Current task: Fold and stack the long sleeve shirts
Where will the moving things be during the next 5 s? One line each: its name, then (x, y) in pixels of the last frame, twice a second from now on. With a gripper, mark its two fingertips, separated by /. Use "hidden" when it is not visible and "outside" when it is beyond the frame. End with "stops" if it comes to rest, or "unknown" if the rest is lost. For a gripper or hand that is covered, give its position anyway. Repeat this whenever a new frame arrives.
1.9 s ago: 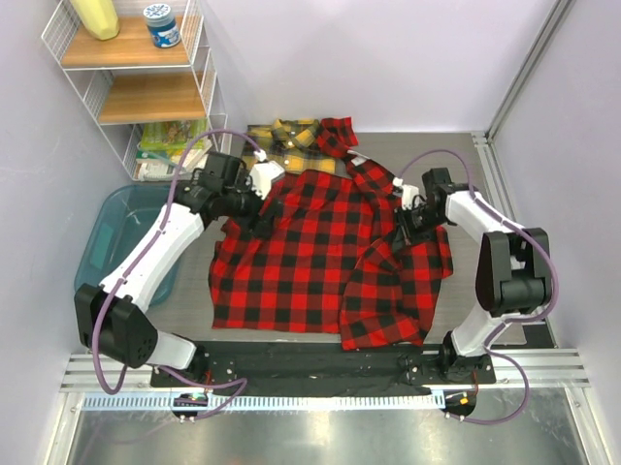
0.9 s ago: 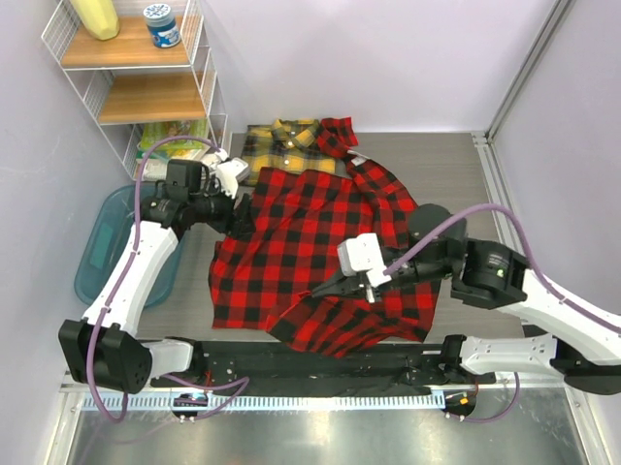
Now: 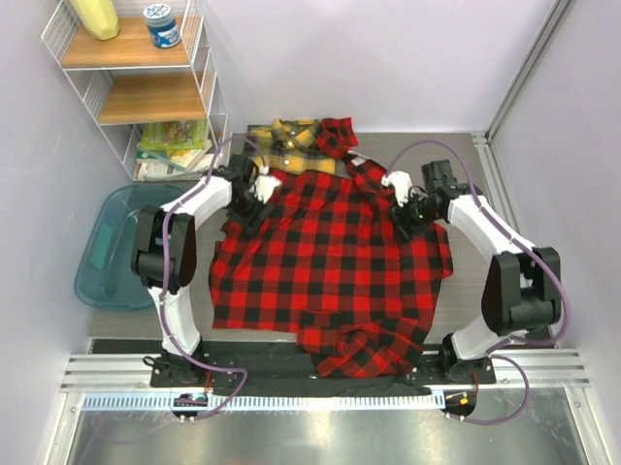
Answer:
red and black plaid shirt: (334, 261) (332, 266) (334, 273) stops
robot's left gripper: (244, 227)/(256, 235) (224, 271)/(232, 278) (226, 243)/(239, 254) (251, 208)/(263, 214) (236, 225)/(247, 230) (243, 209)/(261, 218) (245, 199)/(267, 211) (239, 195)/(262, 207) (240, 192)/(259, 203) (243, 207)/(248, 213) (246, 208)/(246, 208)
robot's right gripper: (394, 238)/(403, 229) (416, 269)/(421, 265) (424, 271)/(429, 266) (410, 230)/(414, 227) (416, 241)/(419, 239) (396, 188)/(404, 185) (378, 161)/(393, 160) (376, 166)/(390, 163) (383, 171)/(383, 171) (384, 171)/(384, 171) (390, 168)/(390, 168)

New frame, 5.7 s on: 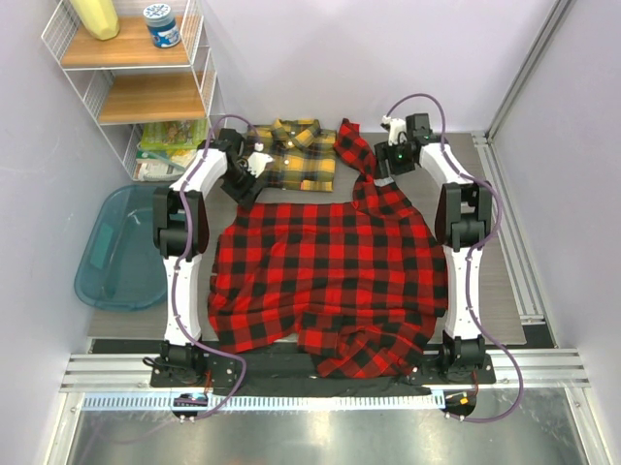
robot's left gripper: (239, 200)/(251, 211) (239, 199)/(250, 209) (245, 205)/(246, 206) (246, 197)/(247, 197) (246, 193)/(246, 193) (246, 194)/(246, 194) (248, 188)/(248, 188) (241, 197)/(241, 197) (235, 232)/(235, 233) (234, 244)/(235, 245) (233, 247)/(233, 256)
robot's right gripper: (375, 177)/(390, 173) (383, 177)/(383, 177) (388, 174)/(388, 174) (396, 162)/(396, 162) (374, 182)/(394, 176) (384, 179)/(384, 179) (397, 161)/(397, 161) (402, 179)/(402, 179) (405, 219)/(405, 219) (405, 245)/(405, 245) (397, 260)/(408, 253)

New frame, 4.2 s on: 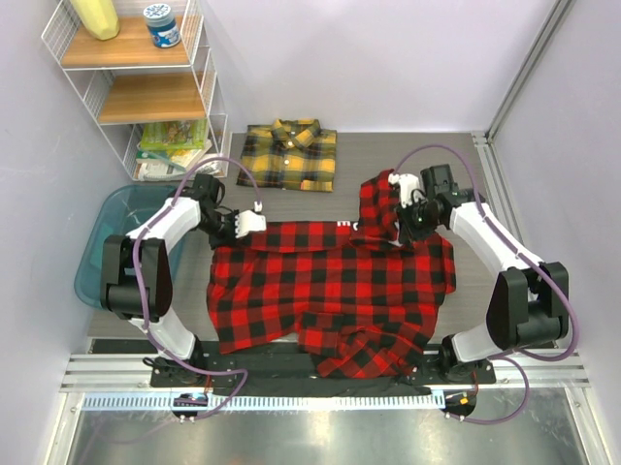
robot's left gripper: (234, 245)/(234, 246) (234, 244)/(234, 244) (233, 242)/(234, 259) (235, 181)/(253, 208) (224, 170)/(250, 190) (239, 217)/(256, 242) (286, 284)/(282, 312) (310, 290)/(303, 316) (315, 301)/(313, 308) (320, 280)/(320, 280) (294, 318)/(294, 318)
robot's right gripper: (402, 240)/(402, 240) (408, 236)/(408, 236) (393, 258)/(411, 249) (389, 190)/(409, 189) (381, 191)/(381, 191) (368, 302)/(372, 280) (371, 270)/(379, 257) (389, 253)/(401, 245) (396, 251)/(407, 245) (409, 232)/(424, 228) (409, 225)/(422, 223)

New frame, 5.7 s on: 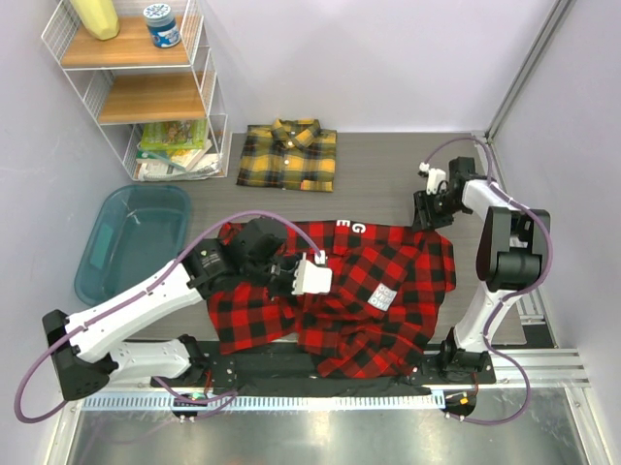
robot's left gripper: (309, 289)/(309, 289) (318, 279)/(318, 279) (319, 277)/(319, 277) (319, 278)/(319, 278) (318, 280)/(318, 280) (320, 276)/(320, 276) (315, 274)/(315, 275) (282, 232)/(282, 232) (257, 233)/(257, 233) (226, 228)/(236, 232) (241, 255)/(248, 258)
robot's right gripper: (413, 231)/(425, 229) (414, 215)/(424, 208) (416, 245)/(427, 246) (416, 239)/(428, 242) (418, 240)/(420, 241) (427, 220)/(427, 220) (426, 224)/(436, 226) (395, 229)/(401, 229) (400, 239)/(407, 238) (410, 221)/(421, 218) (412, 258)/(421, 253)

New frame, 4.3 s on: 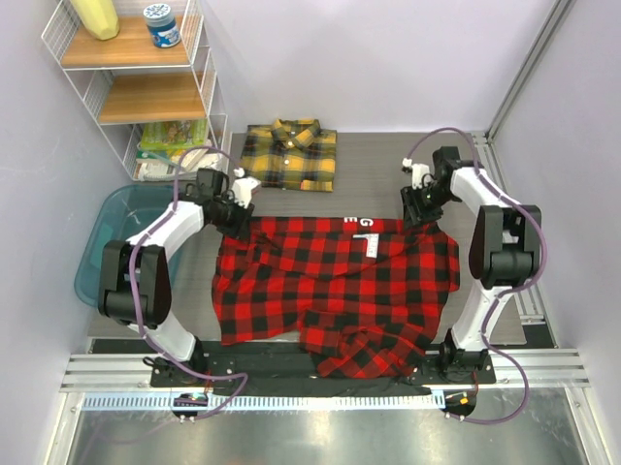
red and black plaid shirt: (336, 286) (336, 286) (336, 273) (336, 266) (336, 266) (336, 266) (335, 264) (333, 258) stops
robot's left gripper: (243, 233)/(249, 236) (244, 241)/(252, 246) (242, 234)/(248, 237) (258, 241)/(270, 255) (318, 295)/(318, 318) (335, 297)/(331, 320) (338, 300)/(338, 300) (324, 212)/(324, 212) (320, 200)/(320, 200) (317, 199)/(318, 199) (302, 329)/(293, 352)
robot's right gripper: (404, 229)/(414, 227) (409, 252)/(419, 248) (410, 233)/(420, 229) (414, 232)/(430, 220) (410, 276)/(423, 263) (407, 270)/(421, 258) (405, 269)/(419, 257) (391, 268)/(407, 246) (380, 259)/(396, 240) (381, 255)/(387, 250) (397, 262)/(397, 262)

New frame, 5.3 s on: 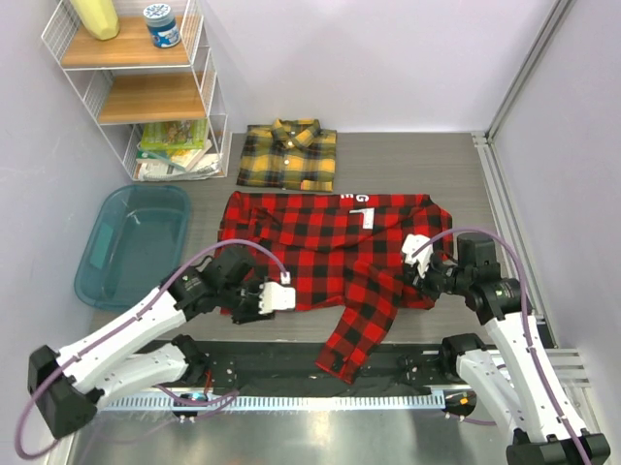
red and black plaid shirt: (337, 259) (337, 259) (337, 257) (339, 250) (338, 245) (337, 240) stops
robot's left gripper: (265, 304)/(264, 318) (233, 308)/(232, 318) (236, 301)/(236, 301) (239, 261)/(239, 261) (240, 248)/(240, 248) (238, 242)/(238, 242) (239, 234)/(240, 234) (237, 238)/(237, 238) (237, 236)/(237, 237) (233, 234)/(236, 243) (232, 233)/(239, 244)
robot's right gripper: (402, 279)/(402, 279) (408, 290)/(408, 290) (411, 283)/(411, 283) (406, 241)/(406, 241) (399, 213)/(399, 213) (396, 200)/(396, 200) (394, 195)/(394, 195) (406, 201)/(406, 201) (407, 207)/(407, 207) (403, 221)/(412, 203) (424, 225)/(429, 219)

